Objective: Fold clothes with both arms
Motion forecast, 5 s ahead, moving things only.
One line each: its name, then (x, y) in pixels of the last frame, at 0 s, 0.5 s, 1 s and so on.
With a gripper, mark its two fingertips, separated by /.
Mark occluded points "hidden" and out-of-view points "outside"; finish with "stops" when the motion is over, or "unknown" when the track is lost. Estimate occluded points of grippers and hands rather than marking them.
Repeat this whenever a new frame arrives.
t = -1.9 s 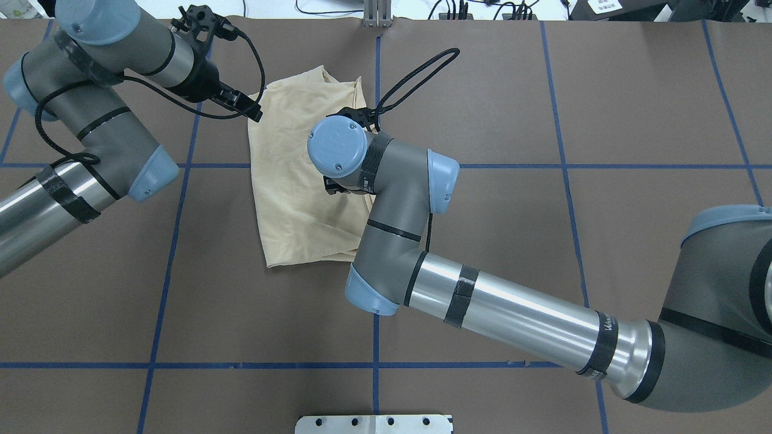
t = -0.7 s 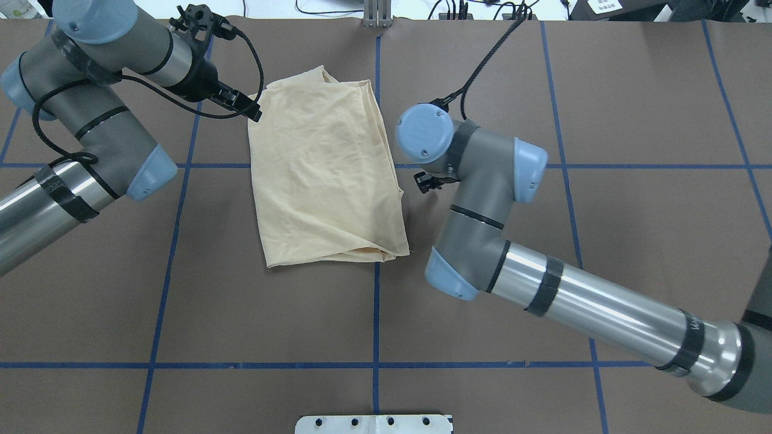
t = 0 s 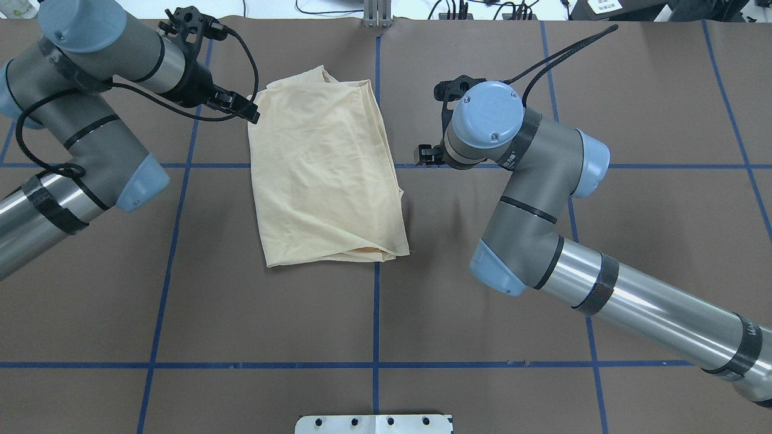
robot's left gripper: (223, 107)/(259, 120) (251, 180)/(291, 183) (253, 228)/(294, 224) (266, 245)/(292, 241) (262, 252)/(288, 249) (267, 259)/(292, 256) (278, 260)/(285, 260) stops
robot's right gripper: (430, 162)/(474, 158) (412, 155)/(455, 162) (411, 159)/(454, 167) (411, 161)/(454, 168) (413, 165)/(455, 172) (414, 168)/(456, 175) (413, 170)/(456, 176) (403, 177)/(444, 187) (386, 184)/(418, 193) (383, 195)/(410, 201) (386, 197)/(405, 201)

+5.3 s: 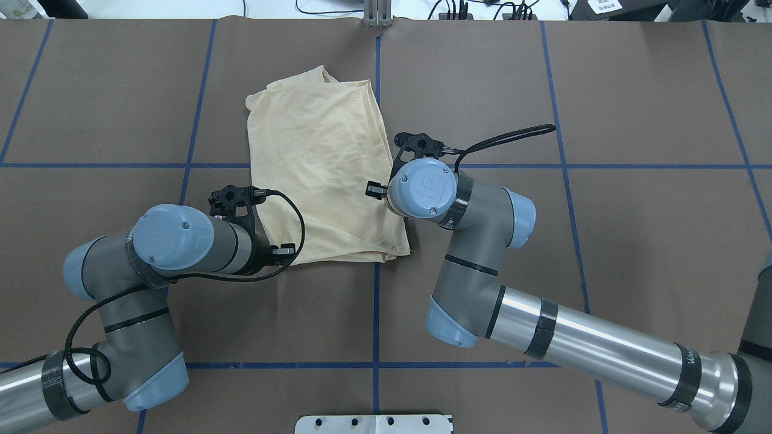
cream folded shirt: (324, 170) (324, 170) (324, 170) (324, 170) (324, 170) (324, 170) (334, 181) (365, 218) (374, 257) (370, 253) (370, 230)
robot's left gripper: (282, 260)/(284, 260) (282, 260)/(284, 260) (283, 260)/(284, 260) (283, 260)/(284, 260) (283, 260)/(285, 260) (284, 260)/(285, 260) (291, 263)/(293, 262) (309, 300)/(310, 300) (312, 354)/(314, 354) (311, 337)/(313, 337) (309, 258)/(311, 258)
robot's right gripper: (388, 197)/(403, 201) (389, 197)/(403, 201) (390, 196)/(404, 199) (392, 193)/(403, 196) (391, 195)/(402, 197) (391, 196)/(393, 197) (398, 199)/(400, 200) (431, 247)/(433, 247) (439, 279)/(442, 279) (437, 273)/(440, 274) (434, 230)/(436, 230)

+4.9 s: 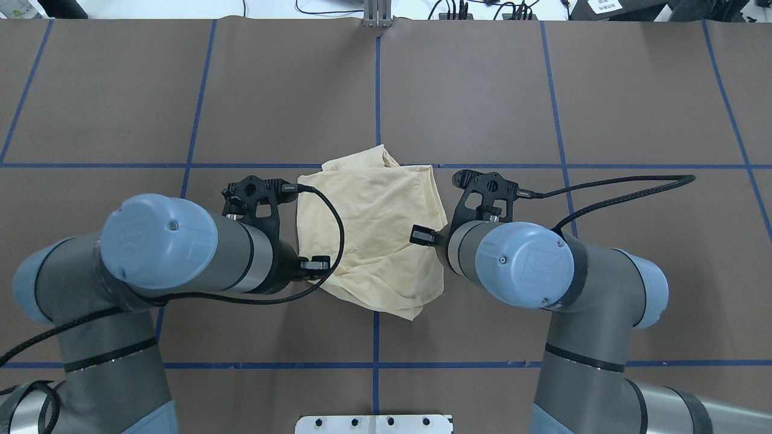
cream folded shirt: (370, 233) (370, 218) (369, 203) (369, 200) stops
robot's left gripper: (312, 273)/(313, 273) (311, 207)/(313, 207) (301, 179)/(303, 179) (277, 157)/(302, 161) (217, 121)/(256, 138) (211, 118)/(248, 135) (209, 118)/(247, 136) (209, 123)/(247, 140) stops
robot's right gripper: (434, 239)/(437, 240) (429, 197)/(431, 198) (430, 179)/(432, 179) (418, 162)/(438, 168) (372, 172)/(418, 183) (363, 213)/(404, 206) (371, 224)/(405, 207) (382, 206)/(397, 198) (401, 167)/(403, 166) (378, 131)/(397, 123) (349, 128)/(392, 112)

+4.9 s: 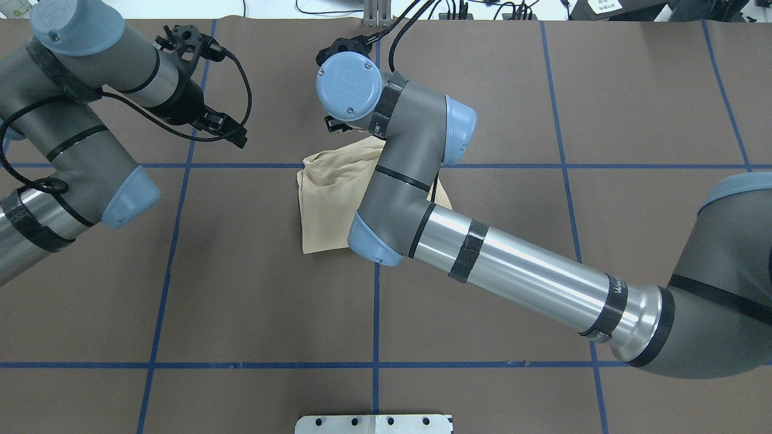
robot's left gripper: (207, 127)/(244, 143) (203, 128)/(241, 145) (160, 123)/(197, 143) (52, 105)/(88, 132) outside outside outside outside outside outside outside
robot's right gripper: (351, 126)/(391, 110) (370, 127)/(416, 117) (490, 104)/(540, 98) (651, 111)/(700, 102) outside outside stops

